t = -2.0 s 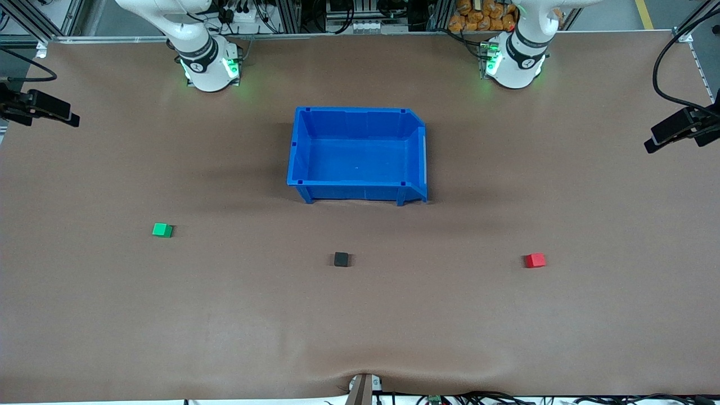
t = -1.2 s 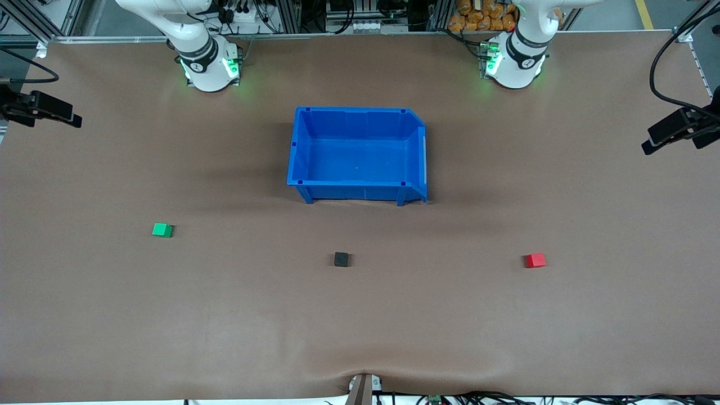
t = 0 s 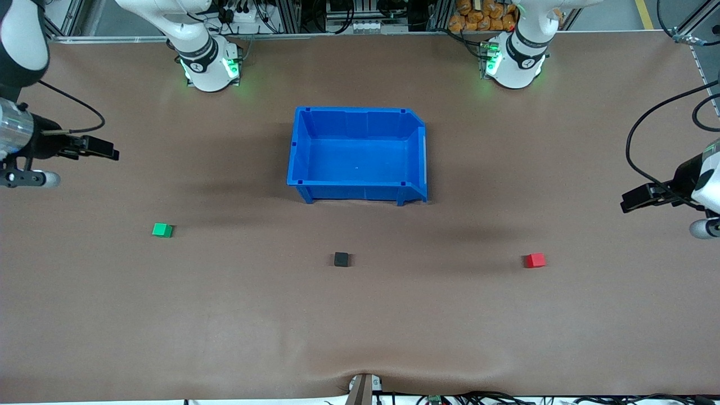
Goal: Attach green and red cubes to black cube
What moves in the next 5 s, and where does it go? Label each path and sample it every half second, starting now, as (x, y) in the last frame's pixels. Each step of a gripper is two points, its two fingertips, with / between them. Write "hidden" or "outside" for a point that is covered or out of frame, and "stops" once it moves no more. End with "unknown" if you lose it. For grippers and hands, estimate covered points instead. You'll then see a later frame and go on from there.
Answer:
robot's left gripper: (627, 210)/(673, 203) (613, 222)/(651, 211) (569, 239)/(598, 217) (553, 256)/(570, 228) (545, 266)/(557, 236) (547, 266)/(566, 243) (537, 267)/(566, 257) (529, 270)/(558, 264) (528, 267)/(552, 263) (527, 267)/(543, 264) (526, 267)/(538, 264)
robot's right gripper: (80, 156)/(117, 156) (98, 170)/(133, 171) (107, 190)/(140, 192) (114, 196)/(146, 198) (124, 199)/(155, 201) (131, 203)/(161, 204) (141, 219)/(170, 220) (146, 225)/(174, 227) (148, 227)/(175, 229) (156, 229)/(172, 230) (158, 231)/(169, 231)

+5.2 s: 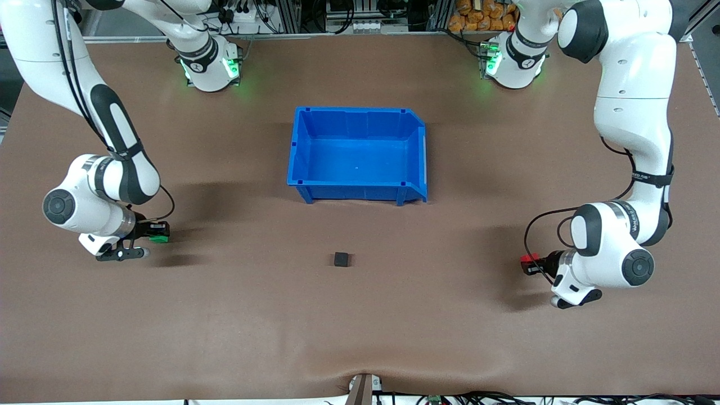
green cube: (160, 234) (140, 241) (137, 244) (165, 251) (193, 258) (212, 263) hidden hidden (238, 263) stops
red cube: (530, 262) (524, 264) (499, 274) (469, 275) (439, 275) (413, 272) (395, 266) (379, 262) (370, 264) (364, 262) (362, 262)
robot's left gripper: (526, 266)/(537, 264) (521, 268)/(531, 263) (498, 281)/(504, 271) (469, 291)/(472, 278) (441, 287)/(441, 274) (415, 278)/(415, 265) (393, 267)/(394, 254) (380, 267)/(380, 255) (373, 270)/(373, 257) (366, 268)/(366, 256) (366, 269)/(366, 256)
robot's right gripper: (154, 234)/(166, 233) (134, 242)/(146, 236) (133, 249)/(142, 239) (153, 257)/(159, 245) (187, 266)/(190, 253) (217, 274)/(219, 260) (226, 274)/(227, 261) (229, 274)/(230, 260) (235, 272)/(236, 258) stops

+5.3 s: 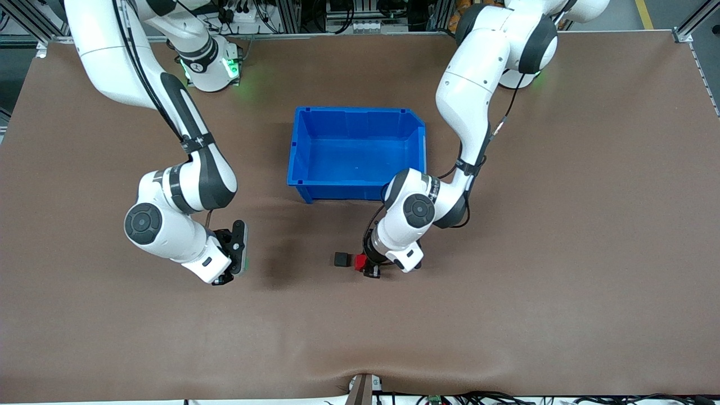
green cube: (240, 263) (240, 263) (240, 263) (256, 263) (270, 262) hidden hidden hidden hidden hidden hidden
robot's left gripper: (364, 268)/(363, 256) (359, 266)/(359, 254) (358, 267)/(358, 255) (358, 269)/(357, 255) (359, 276)/(360, 247) (382, 289)/(386, 258) (412, 296)/(420, 264) (458, 294)/(473, 263) (513, 264)/(537, 235) (583, 230)/(622, 209) (636, 195)/(687, 187)
robot's right gripper: (237, 271)/(238, 257) (237, 271)/(238, 257) (237, 271)/(238, 257) (245, 269)/(247, 255) (275, 266)/(277, 253) (300, 273)/(304, 260) (313, 270)/(318, 257) (317, 272)/(320, 260) (323, 270)/(326, 258) (326, 267)/(329, 255) (325, 272)/(332, 246)

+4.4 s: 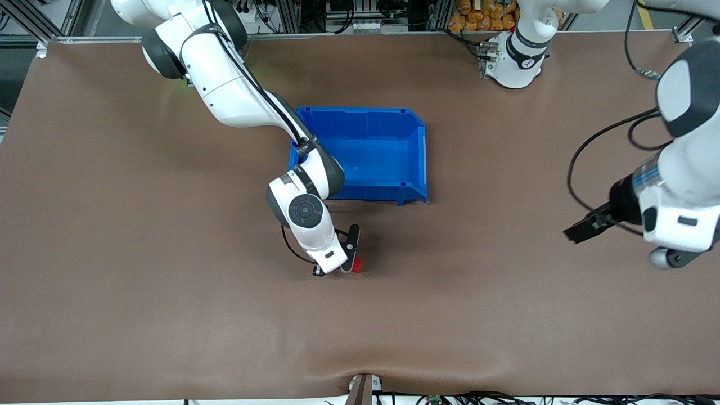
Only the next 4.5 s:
robot's left gripper: (574, 234)/(610, 211) (631, 198)/(682, 190) (635, 185)/(680, 177) (645, 158)/(689, 157) (640, 164)/(685, 165) (637, 165)/(683, 166) (632, 165)/(678, 166) (639, 161)/(687, 162) (639, 158)/(689, 160) (642, 155)/(691, 152)
robot's right gripper: (326, 267)/(329, 255) (326, 271)/(332, 248) (318, 274)/(328, 246) (283, 273)/(299, 243) (220, 275)/(246, 246) (148, 260)/(188, 239) (49, 212)/(95, 199) (26, 156)/(69, 152) (17, 131)/(61, 132) (24, 131)/(70, 131)

